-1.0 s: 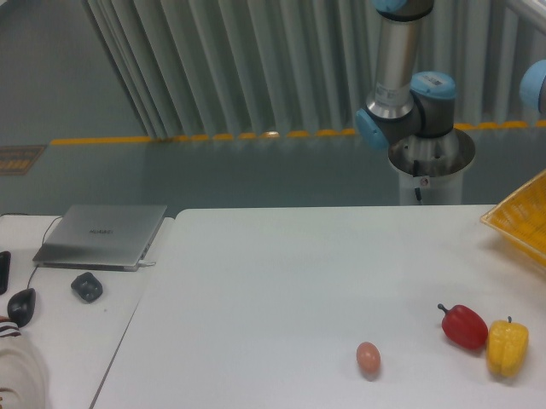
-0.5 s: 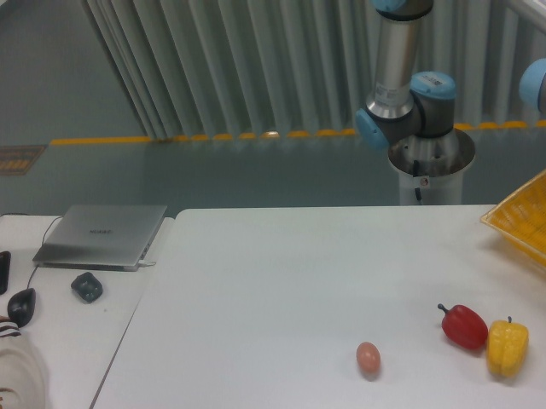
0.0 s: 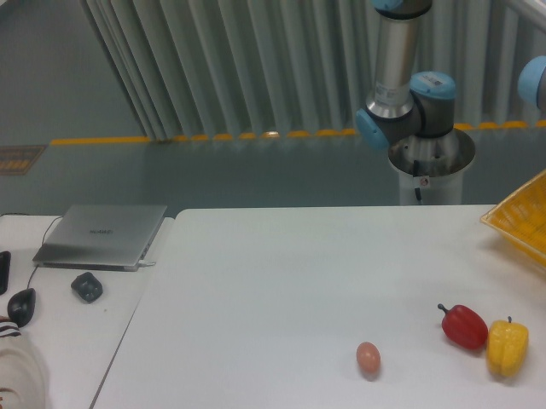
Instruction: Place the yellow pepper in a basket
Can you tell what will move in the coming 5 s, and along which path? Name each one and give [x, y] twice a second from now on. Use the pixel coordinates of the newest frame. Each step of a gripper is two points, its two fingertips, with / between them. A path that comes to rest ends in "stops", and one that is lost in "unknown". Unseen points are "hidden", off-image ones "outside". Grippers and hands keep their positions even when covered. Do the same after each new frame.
yellow bell pepper: [508, 348] [508, 348] [508, 348] [508, 348] [508, 348] [508, 348] [508, 348] [509, 349] [514, 345] [528, 291] [538, 245]
gripper: outside outside outside/[535, 255] outside/[513, 290] outside/[508, 309] outside/[494, 313] [544, 339]/[491, 320] [543, 352]/[491, 335] [528, 347]/[508, 340] [543, 292]/[522, 285] outside/[538, 236]

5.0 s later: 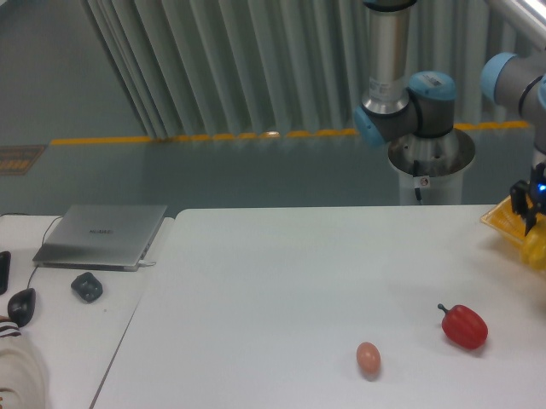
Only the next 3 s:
gripper: outside/[538, 236] outside outside outside outside outside outside

